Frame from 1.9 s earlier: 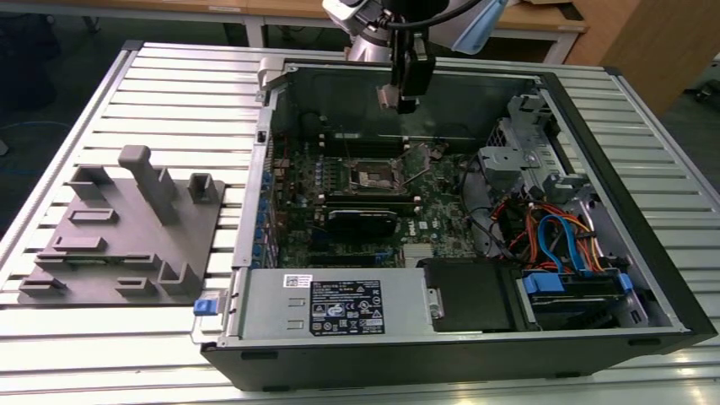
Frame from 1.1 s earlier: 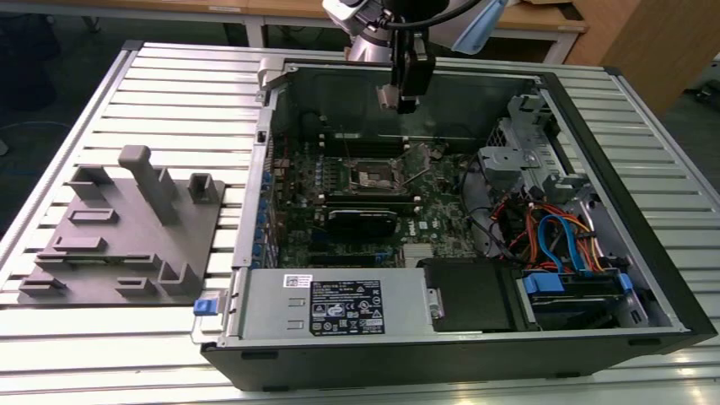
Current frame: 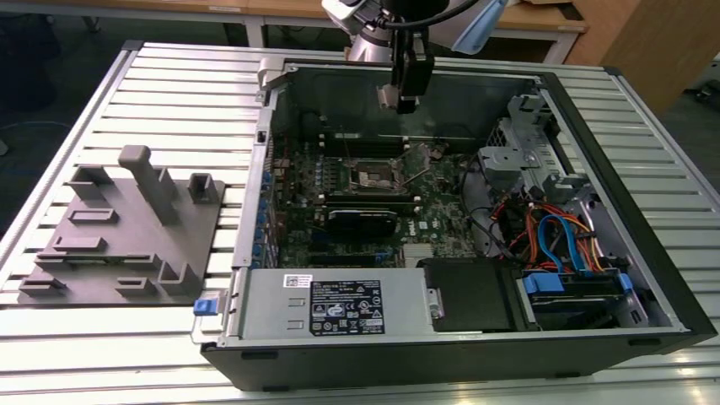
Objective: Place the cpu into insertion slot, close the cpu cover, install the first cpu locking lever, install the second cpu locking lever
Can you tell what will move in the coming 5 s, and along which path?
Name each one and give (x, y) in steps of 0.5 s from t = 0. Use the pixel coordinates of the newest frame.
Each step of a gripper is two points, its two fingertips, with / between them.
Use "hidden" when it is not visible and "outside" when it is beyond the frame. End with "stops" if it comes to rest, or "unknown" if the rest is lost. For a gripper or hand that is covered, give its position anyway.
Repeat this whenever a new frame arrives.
square silver CPU: (395, 96) (395, 96) (395, 96) (395, 96) (395, 96) (395, 96) (394, 100) (394, 104) (393, 109) (391, 114) (391, 119)
gripper: (402, 121)/(397, 99) (402, 121)/(397, 99) (402, 121)/(397, 99) (402, 121)/(397, 99) (402, 121)/(397, 99) (402, 121)/(397, 99) (401, 123)/(396, 101) (400, 128)/(395, 106) (398, 133)/(394, 111) (397, 138)/(393, 116) (396, 143)/(392, 121)

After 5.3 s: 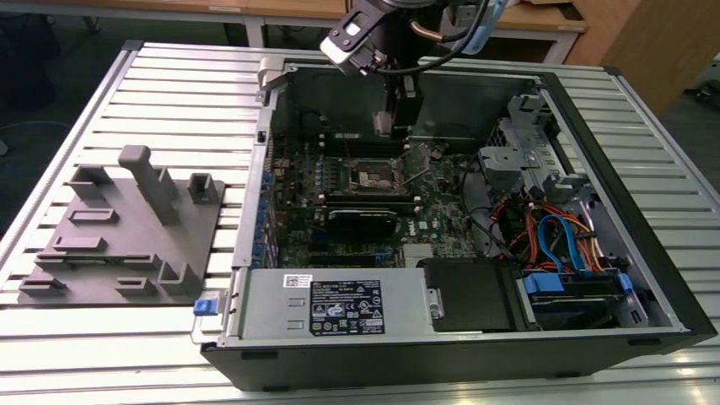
square silver CPU: (390, 121) (389, 127) (388, 133) (387, 138) (386, 142) (386, 142) (386, 142) (386, 142) (385, 145) stops
gripper: (395, 146)/(391, 124) (394, 151)/(390, 129) (393, 155)/(389, 133) (392, 159)/(388, 138) (392, 163)/(388, 142) (391, 163)/(388, 142) (391, 163)/(388, 142) (391, 164)/(388, 142) (391, 166)/(387, 145) stops

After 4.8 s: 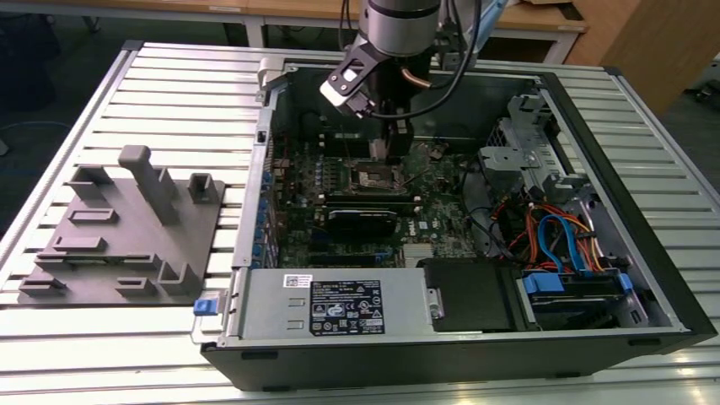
square silver CPU: (384, 150) (384, 150) (383, 150) (382, 152) (381, 155) (379, 159) (378, 162) (376, 166) (374, 168) stops
gripper: (390, 171)/(386, 149) (390, 171)/(386, 149) (390, 171)/(386, 150) (388, 174)/(384, 153) (385, 178)/(382, 156) (383, 181)/(380, 160) (382, 184)/(379, 163) (381, 185)/(378, 164) (379, 187)/(376, 166) stops

